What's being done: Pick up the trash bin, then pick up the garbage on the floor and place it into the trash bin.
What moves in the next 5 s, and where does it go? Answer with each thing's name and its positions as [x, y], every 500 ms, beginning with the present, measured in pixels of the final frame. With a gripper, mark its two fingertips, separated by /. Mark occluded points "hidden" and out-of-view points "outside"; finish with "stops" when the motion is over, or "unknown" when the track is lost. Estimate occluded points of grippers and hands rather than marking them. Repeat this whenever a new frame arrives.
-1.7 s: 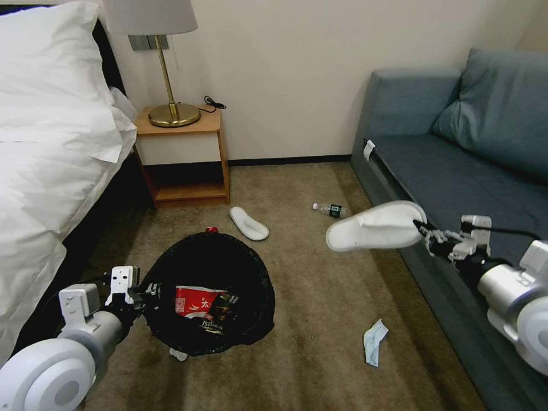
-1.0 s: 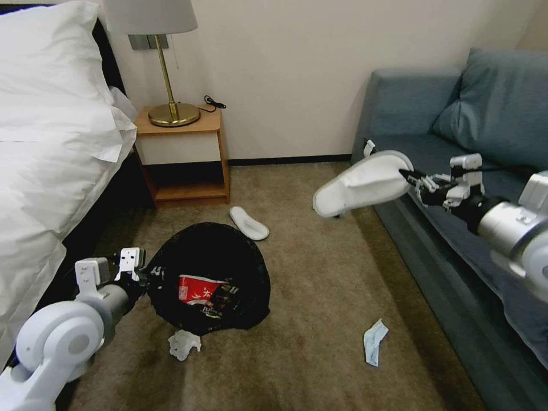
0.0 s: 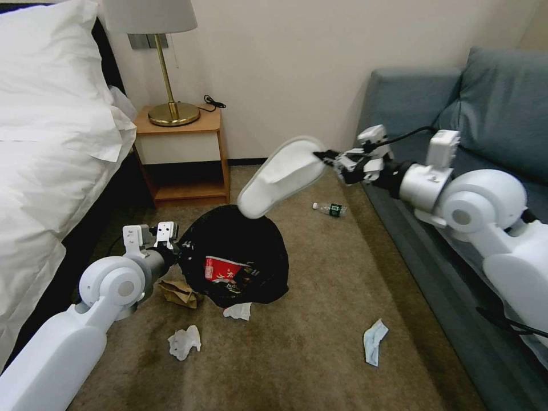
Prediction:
trash bin with black liner: [233, 256] [239, 256] [245, 257] [251, 258] [244, 257] [227, 259] [217, 272] [214, 290] [210, 299] [208, 301] [206, 301]
white slipper: [283, 176] [273, 201] [263, 225] [257, 242] [250, 246] [236, 247] [228, 260] [225, 277] [222, 285] stops
robot's left gripper: [196, 243]/[197, 243] [204, 245]/[205, 245] [208, 245]/[209, 245] [213, 245]/[214, 245] [212, 246]/[212, 246] [188, 244]/[189, 244] [178, 258]/[178, 258] [175, 279]/[176, 279] [167, 282]/[168, 282] [162, 282]/[163, 282] [162, 282]/[163, 282]
robot's right gripper: [311, 156]/[311, 156] [293, 180]/[293, 180] [277, 200]/[277, 200] [269, 223]/[269, 223] [277, 199]/[266, 214] [342, 171]/[312, 186] [381, 216]/[353, 225] [388, 270]/[361, 277] [384, 300]/[358, 308] [373, 319]/[347, 325] [383, 336]/[355, 338]

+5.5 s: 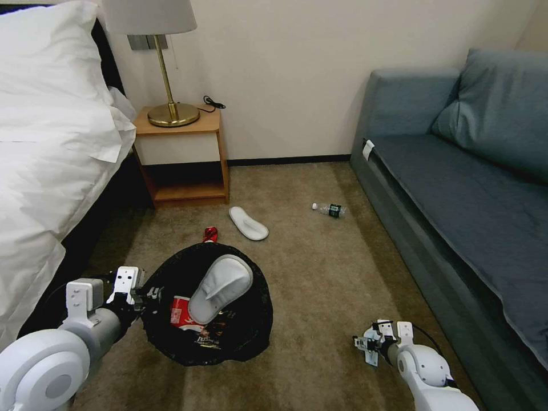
trash bin with black liner: [207, 304] [206, 304] [205, 301] [205, 299] [205, 297] [203, 294] [201, 283] [200, 276] [201, 272] stops
white slipper: [221, 289] [220, 289] [220, 285] [219, 283] [220, 282] [216, 280] [212, 271] [211, 265] [211, 263] [214, 261] [215, 260]
light blue face mask: [374, 342] [374, 342] [374, 342] [375, 336] [381, 309] [372, 224] [316, 184] [238, 189] [207, 229] [203, 253] [202, 284]
robot's left gripper: [164, 284]/[165, 284] [163, 283]/[164, 283] [163, 279]/[164, 279] [161, 278]/[162, 278] [162, 277]/[163, 277] [160, 276]/[161, 276] [160, 271]/[161, 271] [159, 264]/[160, 264] [161, 260]/[162, 260] stops
robot's right gripper: [382, 340]/[354, 338] [377, 338]/[355, 336] [373, 337]/[365, 336] [370, 337]/[370, 337] [377, 298]/[377, 298] [368, 220]/[368, 220] [313, 180]/[313, 180] [229, 188]/[228, 188] [200, 226]/[200, 226] [196, 242]/[195, 244] [205, 237]/[187, 250]

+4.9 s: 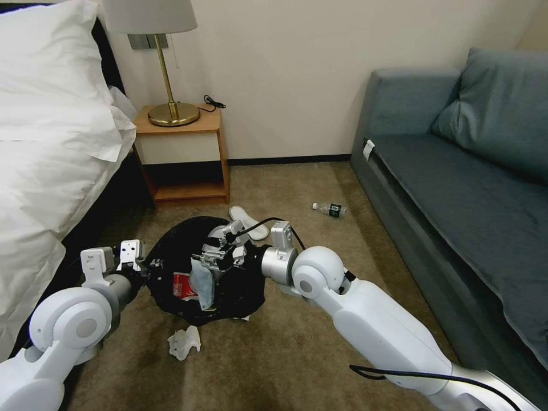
trash bin with black liner: [205, 270] [206, 272] [208, 274] [208, 280] [205, 280] [206, 282] [204, 279] [201, 277] [197, 273] [193, 268] [193, 268]
white slipper: [215, 259] [217, 261] [218, 262] [220, 267] [218, 267] [219, 269] [216, 266] [213, 262] [209, 258] [205, 253] [205, 253]
light blue face mask: [202, 283] [203, 284] [205, 285] [205, 290] [203, 290] [204, 293] [201, 290] [199, 287] [195, 283] [190, 278] [191, 278]
crumpled white tissue: [237, 310] [237, 310] [237, 310] hidden hidden hidden hidden hidden hidden [244, 307] [245, 318]
robot's left gripper: [163, 258]/[164, 258] [162, 257]/[163, 257] [164, 266]/[165, 266] [165, 270]/[166, 270] [163, 271]/[164, 271] [163, 272]/[164, 272] [162, 273]/[163, 272] [160, 270]/[160, 270] [150, 264]/[151, 264] [145, 260]/[146, 260] [145, 260]/[146, 260]
robot's right gripper: [201, 241]/[187, 251] [272, 192]/[243, 203] [336, 210]/[306, 222] [339, 213]/[309, 224] [343, 215]/[312, 225] [344, 215]/[314, 225] [344, 216]/[314, 226] [343, 224]/[314, 234] [341, 230]/[312, 241] [339, 234]/[310, 245] [338, 236]/[309, 247]

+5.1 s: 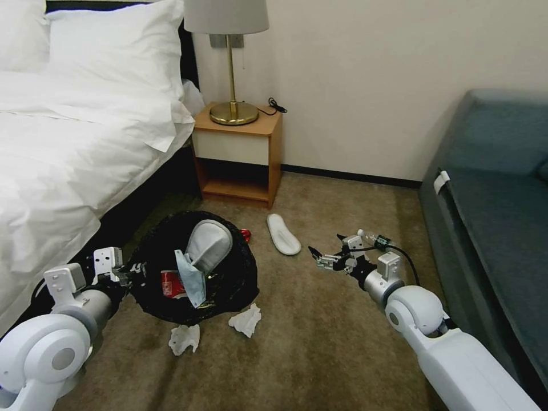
trash bin with black liner: [193, 268] [192, 266] [192, 257] [194, 243] [198, 243] [201, 244] [202, 245] [202, 246] [201, 247] [200, 248] [203, 254]
white slipper: [205, 253] [205, 251] [206, 243] [210, 229] [213, 229] [216, 230] [218, 231] [217, 232] [216, 233] [215, 235] [216, 241]
light blue face mask: [191, 278] [190, 276] [191, 268] [194, 253] [198, 253] [201, 254] [201, 255] [201, 256] [200, 257] [199, 259] [200, 265]
crumpled white tissue: [246, 320] [261, 328] [271, 332] [271, 332] [271, 332] [271, 332] [271, 329] [274, 322] [280, 312] [285, 303] [286, 270]
robot's left gripper: [146, 260]/[147, 260] [146, 260]/[147, 260] [144, 251]/[145, 251] [147, 234]/[148, 234] [151, 235]/[152, 235] [155, 236]/[156, 236] [156, 236]/[157, 236] [156, 237]/[157, 237] [155, 238]/[156, 237] [154, 240]/[155, 240] [152, 244]/[153, 244]
robot's right gripper: [338, 237]/[310, 248] [339, 241]/[311, 253] [342, 269]/[318, 281] [318, 296]/[298, 312] [303, 315]/[284, 333] [295, 320]/[275, 335] [295, 321]/[277, 334] [292, 327]/[281, 335] [288, 328]/[285, 330] [292, 305]/[292, 305] [309, 272]/[308, 272]

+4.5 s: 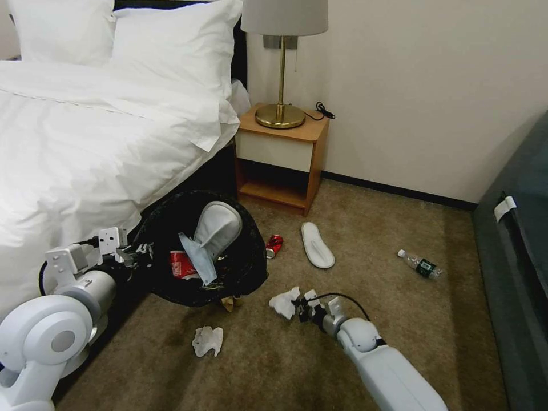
trash bin with black liner: [200, 248] [203, 254] [206, 260] [210, 265] [215, 264] [219, 262] [224, 260] [220, 259] [215, 257] [210, 255] [206, 253]
white slipper: [215, 235] [216, 241] [217, 247] [218, 253] [223, 251] [229, 249] [235, 247] [230, 245] [226, 243] [222, 241] [220, 239]
light blue face mask: [199, 259] [200, 265] [201, 272] [203, 278] [208, 276] [213, 273] [218, 271] [213, 269] [209, 266] [205, 263] [202, 261]
crumpled white tissue: [285, 303] [286, 270] [286, 236] [287, 203] [266, 230] [245, 257] [224, 283] [218, 283] [214, 283] [210, 282] [207, 281]
robot's left gripper: [154, 240]/[155, 240] [152, 244]/[153, 244] [156, 253]/[157, 253] [162, 258]/[163, 258] [177, 254]/[178, 254] [180, 253]/[181, 253] [181, 251]/[182, 251] [174, 249]/[175, 249] [169, 247]/[170, 246] [158, 242]/[159, 242] [160, 244]/[161, 244]
robot's right gripper: [292, 305]/[292, 305] [309, 272]/[308, 272] [328, 207]/[328, 207] [299, 201]/[299, 201] [256, 224]/[256, 224] [237, 249]/[237, 250] [240, 238]/[230, 260] [286, 196]/[259, 220] [328, 215]/[297, 227] [355, 248]/[323, 258] [358, 254]/[326, 264]

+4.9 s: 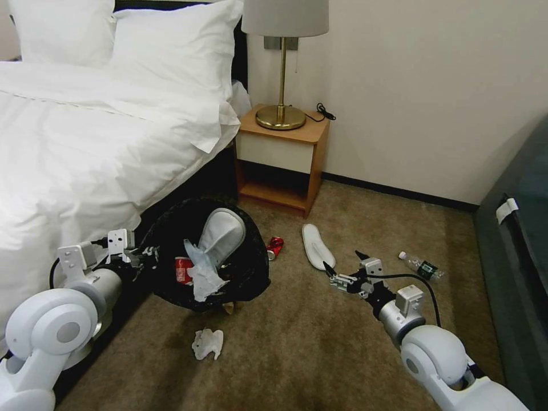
trash bin with black liner: [205, 253] [207, 252] [208, 251] [206, 240] [203, 229] [205, 226] [207, 225] [207, 226] [207, 226] [207, 228] [204, 233]
white slipper: [219, 240] [221, 238] [223, 237] [221, 227] [220, 216] [222, 213] [224, 213] [224, 213] [224, 214] [223, 215] [219, 221]
light blue face mask: [201, 261] [203, 260] [205, 259] [203, 248] [202, 238] [204, 235] [206, 234] [206, 234] [206, 235] [206, 237] [203, 243]
crumpled white tissue: [206, 282] [208, 280] [210, 279] [209, 268] [207, 257] [209, 255] [211, 254] [211, 255] [211, 255] [211, 256] [208, 260]
crumpled brown paper bag: [224, 295] [236, 296] [248, 297] [248, 297] [248, 297] [248, 297] [248, 297] [249, 294] [249, 291] [257, 282] [293, 252]
robot's left gripper: [160, 244]/[161, 244] [161, 245]/[162, 244] [163, 241]/[164, 241] [164, 233]/[165, 232] [159, 218]/[160, 218] [159, 215]/[160, 215] [163, 215]/[164, 215] [164, 215]/[165, 215] [165, 216]/[166, 216] [163, 218]/[164, 218] [161, 222]/[162, 221]
robot's right gripper: [357, 254]/[325, 264] [359, 258]/[328, 268] [329, 276]/[304, 292] [309, 286]/[289, 304] [270, 295]/[250, 313] [266, 297]/[247, 314] [269, 294]/[250, 310] [266, 298]/[249, 312] [261, 302]/[254, 308] [264, 298]/[264, 298] [296, 273]/[296, 273]

